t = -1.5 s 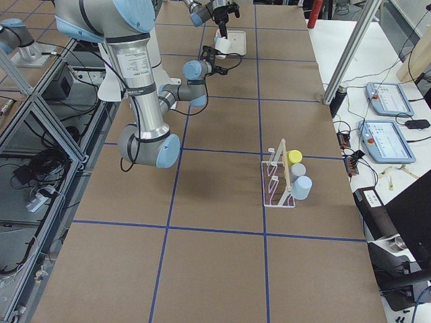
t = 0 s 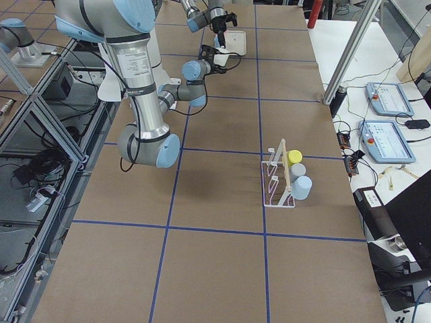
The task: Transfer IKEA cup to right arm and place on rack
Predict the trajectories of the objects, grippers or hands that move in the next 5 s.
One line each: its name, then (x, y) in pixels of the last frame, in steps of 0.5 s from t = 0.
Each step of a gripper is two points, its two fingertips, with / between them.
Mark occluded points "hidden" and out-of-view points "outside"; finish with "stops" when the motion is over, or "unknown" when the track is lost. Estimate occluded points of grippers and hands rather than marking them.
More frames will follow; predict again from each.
white cup: (221, 57) (220, 57) (220, 58) (219, 58) (221, 60) (228, 66) (237, 73) (249, 84) (261, 97) (268, 121) (269, 144)
robot's left gripper: (224, 55)/(224, 55) (223, 56)/(223, 56) (222, 56)/(222, 56) (222, 56)/(222, 56) (223, 56)/(221, 53) (225, 53)/(223, 48) (231, 43)/(227, 41) (238, 26)/(233, 27) (241, 16)/(234, 19) stops
robot's right gripper: (211, 62)/(224, 68) (210, 62)/(224, 67) (211, 62)/(223, 67) (212, 61)/(222, 65) (212, 62)/(222, 66) (220, 65)/(230, 69) (232, 80)/(241, 83) (245, 91)/(254, 90) (257, 106)/(267, 99) (266, 132)/(277, 122) (265, 152)/(277, 141)

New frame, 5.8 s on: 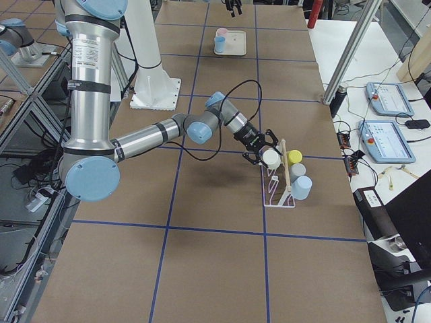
white cup: (271, 159) (275, 161) (273, 163) (273, 165) (273, 168) stops
robot's left gripper: (241, 16)/(234, 18) (241, 15)/(234, 18) (241, 15)/(234, 18) (241, 16)/(234, 18) (241, 16)/(234, 18) (241, 15)/(234, 18) (242, 15)/(235, 18) (240, 17)/(234, 21) (234, 19)/(229, 25) (231, 23)/(226, 29) (230, 27)/(225, 31)
robot's right gripper: (269, 167)/(281, 156) (273, 169)/(284, 158) (271, 169)/(282, 158) (270, 171)/(282, 158) (269, 165)/(283, 149) (261, 150)/(276, 141) (249, 126)/(263, 129) (240, 104)/(252, 111) (230, 91)/(242, 98) stops

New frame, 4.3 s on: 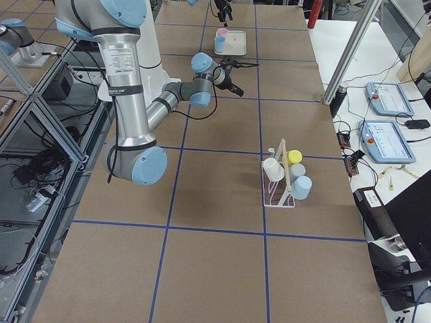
pink cup: (222, 36) (222, 36) (222, 36) (222, 36) (223, 35) (224, 33) (226, 31) (229, 29) (228, 34) (224, 47) (220, 55)
robot's left gripper: (232, 22)/(227, 27) (230, 25)/(225, 31) (228, 30)/(226, 32) (227, 31)/(226, 32) (227, 32)/(226, 32) (229, 24)/(229, 24) (233, 10)/(233, 10) (237, 16)/(236, 16) (232, 35)/(232, 35) (225, 49)/(225, 49) (222, 54)/(222, 54)
robot's right gripper: (229, 88)/(242, 95) (229, 89)/(241, 96) (229, 89)/(241, 96) (229, 90)/(241, 97) (228, 89)/(241, 96) (227, 83)/(240, 90) (226, 82)/(238, 89) (221, 76)/(234, 83) (216, 67)/(230, 73) (213, 64)/(228, 69) (213, 63)/(227, 68)

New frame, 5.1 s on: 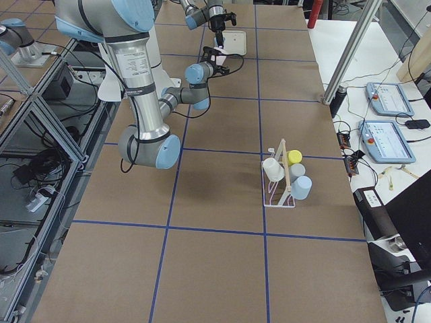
pink cup: (220, 57) (220, 57) (221, 58) (223, 62) (232, 73) (243, 83) (257, 90) (266, 103) (275, 116) (277, 128) (277, 140)
robot's left gripper: (222, 55)/(222, 55) (223, 57)/(223, 57) (223, 57)/(223, 57) (225, 57)/(224, 55) (229, 52)/(227, 49) (232, 40)/(228, 39) (236, 29)/(230, 31) stops
robot's right gripper: (212, 63)/(227, 68) (211, 63)/(225, 67) (213, 63)/(224, 67) (213, 64)/(224, 67) (223, 72)/(233, 76) (235, 90)/(245, 93) (254, 98)/(264, 98) (266, 110)/(278, 105) (275, 126)/(286, 115) (277, 141)/(287, 129) (277, 150)/(287, 138)

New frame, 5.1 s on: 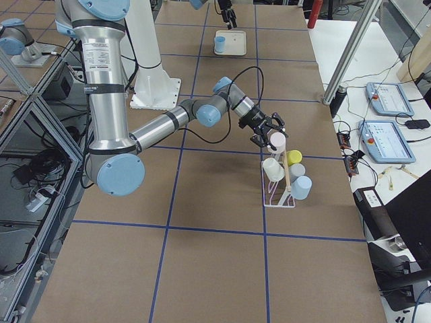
pink cup: (277, 143) (276, 144) (275, 146) (273, 147) (272, 149) (272, 150) (271, 151) (270, 154) stops
robot's right gripper: (277, 150)/(287, 139) (275, 151)/(285, 140) (273, 153)/(283, 142) (273, 154)/(283, 143) (271, 155)/(281, 143) (269, 156)/(279, 145) (269, 158)/(279, 147) (267, 159)/(280, 145) (266, 156)/(280, 141) (260, 142)/(275, 129) (249, 122)/(262, 118)

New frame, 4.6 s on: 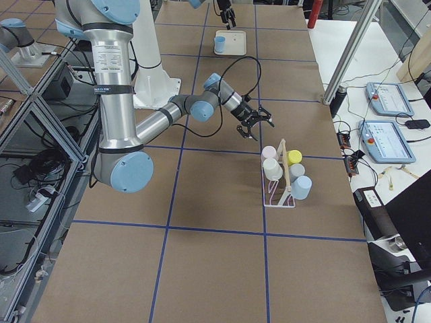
robot's left gripper: (235, 28)/(230, 30) (236, 24)/(232, 29) (235, 27)/(231, 33) (230, 33)/(226, 38) (227, 34)/(223, 39) (225, 38)/(222, 42) (224, 41)/(224, 41) (226, 38)/(226, 38) (229, 39)/(228, 39) (226, 38)/(226, 38) (224, 40)/(223, 40)
robot's right gripper: (259, 140)/(274, 127) (248, 119)/(261, 116) (237, 96)/(248, 100) (225, 81)/(237, 88) (221, 77)/(233, 84) (221, 79)/(233, 86) (221, 79)/(233, 86) (220, 78)/(232, 85) (216, 74)/(228, 81) (211, 69)/(224, 75) (208, 67)/(221, 73)

